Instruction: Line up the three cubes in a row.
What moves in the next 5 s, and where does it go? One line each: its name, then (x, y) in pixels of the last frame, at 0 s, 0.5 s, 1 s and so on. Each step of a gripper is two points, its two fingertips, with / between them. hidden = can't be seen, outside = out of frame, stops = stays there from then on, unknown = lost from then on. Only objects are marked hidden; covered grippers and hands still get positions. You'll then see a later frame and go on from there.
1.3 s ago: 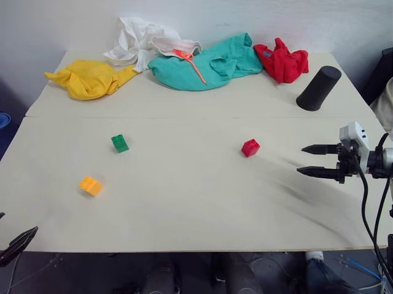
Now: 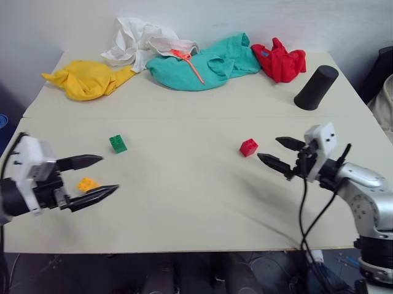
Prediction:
red toy brick: (249, 148) (249, 148) (249, 148) (241, 167) (233, 188) (232, 192) (235, 192) stops
green toy brick: (119, 143) (119, 143) (120, 143) (120, 143) (120, 143) (121, 143) (125, 141) (125, 141) (125, 141) (124, 143) (149, 163)
left gripper: (103, 158)/(120, 186) (140, 151)/(149, 185) (161, 146)/(166, 184) (164, 161)/(165, 199) (168, 179)/(164, 219) (113, 190)/(125, 219) (46, 197)/(75, 216) (73, 133)/(92, 154) (116, 125)/(127, 145) (129, 137)/(135, 150) (158, 161)/(159, 172)
right gripper: (275, 138)/(257, 154) (260, 138)/(243, 149) (251, 142)/(237, 149) (237, 161)/(231, 173) (223, 181)/(224, 198) (225, 162)/(229, 190) (229, 141)/(233, 172) (233, 144)/(234, 176) (241, 144)/(236, 178) (245, 141)/(238, 175) (254, 156)/(250, 191)

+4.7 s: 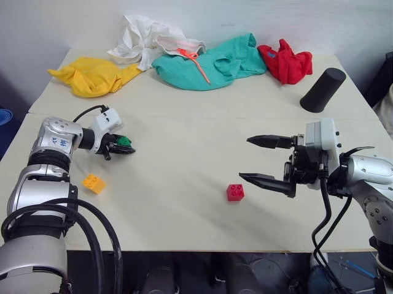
green toy brick: (123, 143) (162, 172) (182, 187) (186, 189) (184, 190) stops
yellow toy brick: (94, 184) hidden (98, 181) (100, 180) (98, 181) (98, 182) (104, 180) (109, 179) (125, 185) (139, 183) (139, 183)
left gripper: (131, 141)/(136, 151) (172, 170)/(171, 183) (192, 184)/(191, 197) (172, 186)/(175, 201) (101, 188)/(117, 204) (63, 200)/(85, 215) (84, 189)/(100, 203) (105, 178)/(115, 192) (131, 179)/(133, 194) (144, 175)/(141, 196) (121, 175)/(119, 202)
right gripper: (246, 140)/(239, 175) (257, 164)/(255, 199) (258, 170)/(258, 205) (252, 168)/(253, 202) (240, 161)/(244, 194) (235, 158)/(241, 191) (238, 162)/(243, 195) (240, 166)/(244, 199) (253, 174)/(256, 208) (257, 177)/(258, 212) (264, 176)/(267, 210)

